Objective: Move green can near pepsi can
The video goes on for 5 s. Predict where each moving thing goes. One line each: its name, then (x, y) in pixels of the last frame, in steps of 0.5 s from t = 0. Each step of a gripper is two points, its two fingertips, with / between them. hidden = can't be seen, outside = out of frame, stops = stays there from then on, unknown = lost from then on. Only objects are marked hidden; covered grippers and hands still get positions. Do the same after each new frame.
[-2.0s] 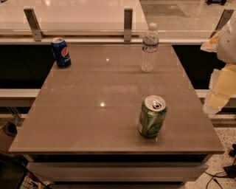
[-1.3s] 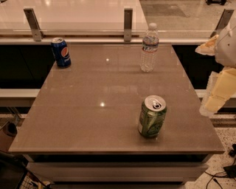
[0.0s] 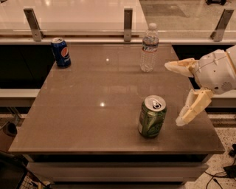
green soda can: (152, 117) (152, 117) (152, 117) (152, 117) (152, 117) (152, 117) (152, 117) (151, 117) (151, 118) (151, 109) (150, 90)
robot gripper: (165, 65)/(178, 124) (160, 71)/(175, 130) (158, 74)/(175, 134) (158, 77)/(175, 138) (157, 79)/(176, 142) (150, 87)/(164, 133) (143, 95)/(153, 125) (142, 97)/(150, 123) (141, 99)/(149, 123) (142, 90)/(149, 114) (143, 71)/(146, 93)

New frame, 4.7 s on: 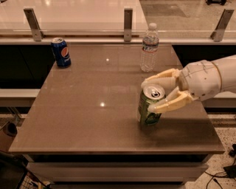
green soda can: (151, 104) (150, 83) (144, 70) (135, 62) (123, 58) (110, 55) (104, 53) (100, 52) (95, 52) (90, 53) (85, 54)
robot gripper: (142, 86)/(149, 109) (143, 63)/(145, 85) (140, 50)/(138, 69) (131, 42)/(128, 60) (119, 39)/(115, 56) (106, 36)/(101, 51) (99, 34)/(94, 49) (95, 34)/(90, 47) (89, 34)/(84, 47) (84, 36)/(78, 48) (79, 38)/(72, 48)

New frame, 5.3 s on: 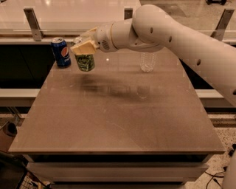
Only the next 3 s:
green soda can: (84, 54) (83, 52) (81, 51) (81, 54) (80, 55) stops
robot gripper: (78, 37)/(71, 48) (77, 36)/(70, 47) (76, 36)/(69, 47) (75, 38)/(69, 49) (75, 40)/(69, 50) stops

